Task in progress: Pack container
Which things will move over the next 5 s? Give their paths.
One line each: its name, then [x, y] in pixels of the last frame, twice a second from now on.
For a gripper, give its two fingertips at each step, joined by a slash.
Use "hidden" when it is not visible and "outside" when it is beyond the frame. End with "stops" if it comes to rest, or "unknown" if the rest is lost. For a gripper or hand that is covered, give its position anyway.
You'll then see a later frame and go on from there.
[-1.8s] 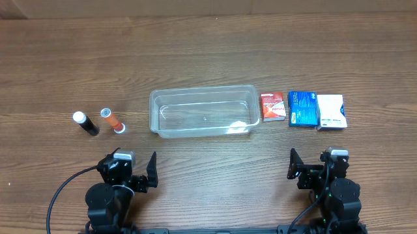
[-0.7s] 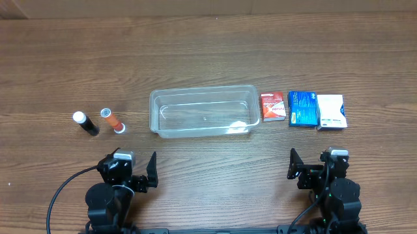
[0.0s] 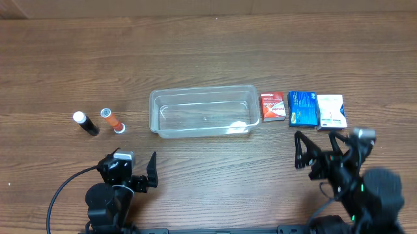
white box: [331, 112] [331, 112] [331, 112] [330, 115] [311, 108] [280, 94] [253, 84] [243, 86] [232, 88] [232, 92] [233, 94]
robot's right gripper: [296, 132]/[329, 132] [280, 101]/[312, 109] [323, 101]/[352, 113] [319, 106]/[348, 113] [324, 115]/[349, 122] [324, 91]/[346, 98] [234, 83]/[256, 79] [229, 83]/[251, 79] [226, 89]/[248, 85] [226, 93]/[247, 89] [226, 93]/[247, 90]

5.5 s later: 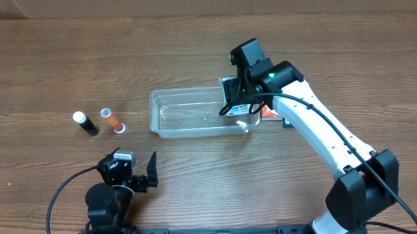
white box: [235, 96] [235, 103] [236, 110] [237, 114] [237, 114] [237, 114] [237, 114] hidden hidden [238, 112] [237, 112]
blue box: [296, 109] [296, 109] [296, 109] [296, 109] [296, 109] [300, 113] [274, 86] [239, 101] [211, 112] stops
robot's right gripper: [229, 96]/[250, 92] [230, 112]/[250, 109] [226, 105]/[253, 100] [297, 83]/[329, 89] [284, 113]/[312, 114] [291, 113]/[312, 117] [260, 88]/[285, 89] [194, 117]/[215, 115] [203, 114]/[229, 112] [277, 61]/[312, 71] [266, 96]/[295, 102]

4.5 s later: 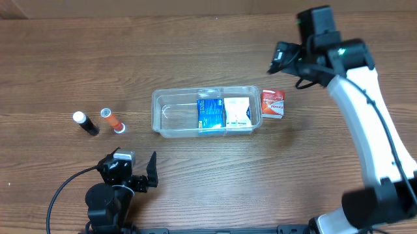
red box: [273, 104] [278, 105] [283, 106] [287, 107] hidden hidden [184, 119] stops
robot's left gripper: [120, 150]/[154, 154] [120, 150]/[154, 154] [120, 150]/[154, 154] [120, 150]/[154, 154] [120, 150]/[154, 154] [120, 150]/[154, 154] [120, 150]/[154, 154] [120, 150]/[154, 153] [89, 141]/[129, 138] [28, 95]/[69, 73] [59, 124]/[91, 108]
robot's right gripper: [277, 61]/[312, 71] [266, 96]/[295, 102] [269, 108]/[296, 112] [280, 108]/[299, 110] [201, 98]/[222, 95] [177, 123]/[196, 121] [184, 113]/[211, 109] [302, 48]/[332, 69] [320, 50]/[347, 75] stops

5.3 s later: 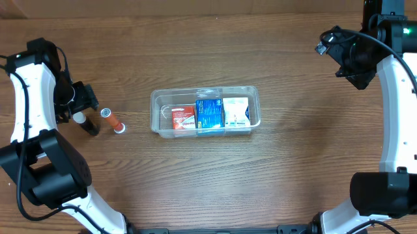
dark bottle with white cap: [86, 124] [86, 124] [86, 124] [93, 100] [102, 67] [123, 74] [149, 96] [166, 110] [167, 108] stops
robot's left gripper: [70, 121]/[95, 109] [72, 124]/[88, 116] [74, 122]/[89, 115] [79, 120]/[87, 117] [61, 77]/[70, 74] [166, 81]/[173, 82] [157, 102]/[165, 103] [166, 101]/[173, 102] [157, 99]/[176, 100] [81, 111]/[106, 103] [99, 125]/[119, 119]

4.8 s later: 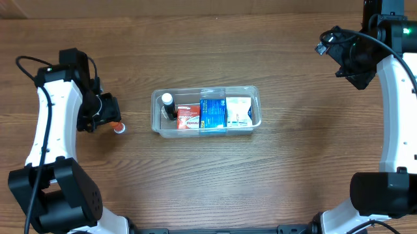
orange tube: [113, 121] [113, 121] [116, 101] [162, 110] [170, 115] [168, 119] stops
robot's left gripper: [98, 127]/[119, 120] [104, 121]/[114, 118] [106, 99]/[114, 98] [163, 105]/[171, 106] [161, 119]/[168, 120] [161, 118]/[168, 119] [159, 113]/[167, 114] [162, 118]/[171, 119] [153, 124]/[173, 126] [49, 101]/[93, 83] [32, 107]/[76, 84]

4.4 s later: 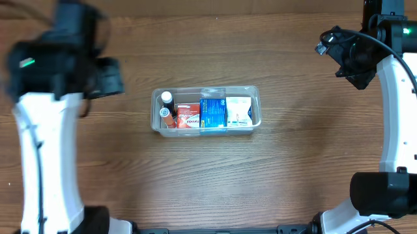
robot's left gripper: [79, 91]/[113, 83] [32, 107]/[76, 84] [32, 107]/[76, 84] [32, 107]/[76, 84] [32, 106]/[76, 84] [32, 106]/[76, 84] [32, 107]/[76, 84] [45, 127]/[86, 106] [99, 154]/[131, 143] [110, 163]/[140, 155] [116, 157]/[148, 154]
robot's right gripper: [319, 51]/[347, 75] [319, 51]/[347, 75] [362, 46]/[402, 70] [330, 124]/[368, 135] [314, 149]/[344, 161] [311, 150]/[340, 162] stops

